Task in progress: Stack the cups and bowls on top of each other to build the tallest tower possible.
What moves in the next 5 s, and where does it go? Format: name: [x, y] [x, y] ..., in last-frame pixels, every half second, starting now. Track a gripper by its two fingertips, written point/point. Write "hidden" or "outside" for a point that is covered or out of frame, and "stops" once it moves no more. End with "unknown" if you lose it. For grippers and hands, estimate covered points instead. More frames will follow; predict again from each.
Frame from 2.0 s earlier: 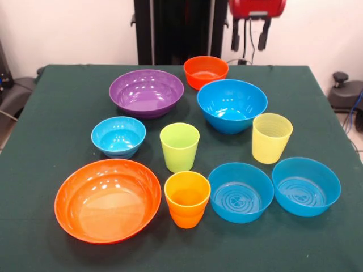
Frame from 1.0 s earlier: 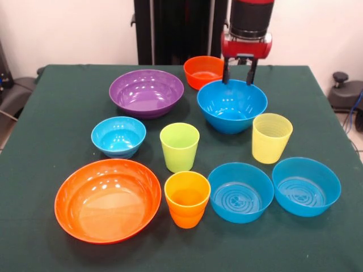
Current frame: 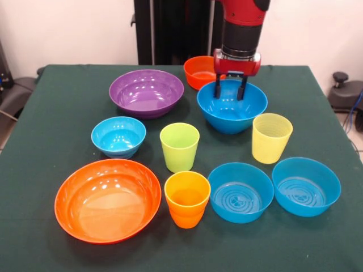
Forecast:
large blue bowl: [232, 106] [232, 106] [232, 106] [232, 106] [233, 103] [235, 100] [242, 102] [244, 103] stops
gripper: [239, 101]/[222, 99] [236, 100]/[218, 98] [225, 96]/[207, 93] [222, 102]/[204, 100] [220, 109]/[203, 106] [222, 113]/[205, 110] [223, 110]/[206, 108] [220, 104]/[201, 101] [208, 106]/[189, 103] [224, 113]/[204, 111] [243, 111]/[224, 112]

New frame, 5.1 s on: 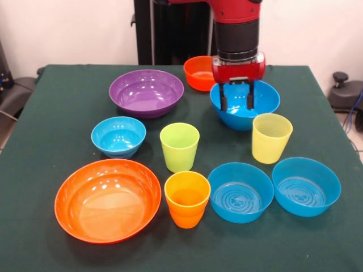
gripper: [248, 110]/[229, 111] [264, 109]/[245, 112] [264, 106]/[246, 109] [267, 104]/[249, 108] [260, 97]/[242, 99] [236, 94]/[218, 95] [227, 102]/[209, 103] [231, 115]/[214, 116] [232, 118]/[215, 120] stops

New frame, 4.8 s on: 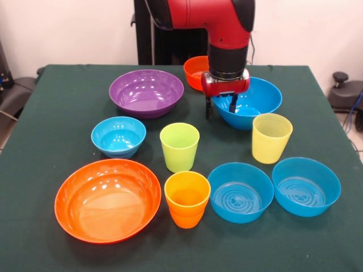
large blue bowl: [247, 103] [247, 103] [246, 103] [248, 105] [248, 105] [251, 103] [263, 90] [273, 81] [273, 74] [254, 67] [239, 74]
gripper: [231, 118]/[215, 120] [231, 118]/[215, 120] [231, 118]/[214, 120] [226, 119]/[218, 119] [225, 119]/[218, 120] [226, 114]/[220, 115] [233, 96]/[233, 96] [245, 85]/[245, 85] [246, 84]/[246, 84] [226, 76]/[226, 76] [212, 82]/[212, 82]

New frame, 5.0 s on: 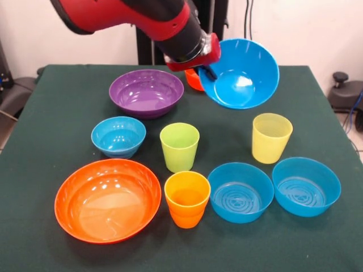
large blue bowl: [239, 74] [235, 91] [218, 102] [211, 114] [206, 109] [190, 97] [175, 94] [167, 95] [167, 94] [175, 95] [181, 97]
gripper: [212, 82]/[212, 82] [211, 99]/[211, 99] [195, 113]/[195, 113] [186, 127]/[186, 127] [181, 122]/[181, 122] [164, 106]/[164, 106] [147, 107]/[147, 107] [139, 106]/[139, 106] [140, 106]/[140, 106] [148, 108]/[148, 108] [155, 110]/[155, 110]

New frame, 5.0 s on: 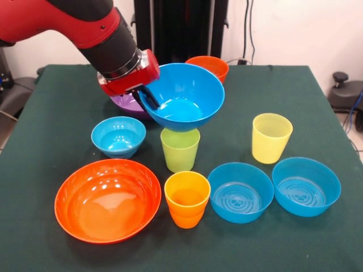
large blue bowl: [181, 97] [186, 103] [189, 108] [188, 112] [187, 114] [187, 114] [187, 114] [187, 111] [186, 107] [185, 105] [183, 104]
gripper: [155, 110]/[155, 110] [161, 117]/[161, 117] [165, 125]/[165, 125] [163, 128]/[163, 128] [163, 129]/[163, 129] [162, 129]/[162, 129] [162, 129]/[162, 129] [163, 127]/[163, 127] [162, 121]/[162, 121] stops

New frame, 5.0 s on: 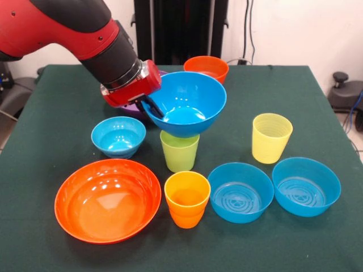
large blue bowl: [183, 104] [175, 104] [174, 104] [172, 105] [168, 103] [169, 100] [177, 100] [184, 101] stops
gripper: [160, 121]/[160, 121] [152, 120]/[152, 120] [151, 121]/[151, 121] [149, 120]/[149, 120] [143, 118]/[143, 118] [142, 113]/[142, 113] [151, 114]/[151, 114] [159, 115]/[159, 115] [161, 115]/[161, 115] [160, 115]/[160, 115] [158, 116]/[158, 116]

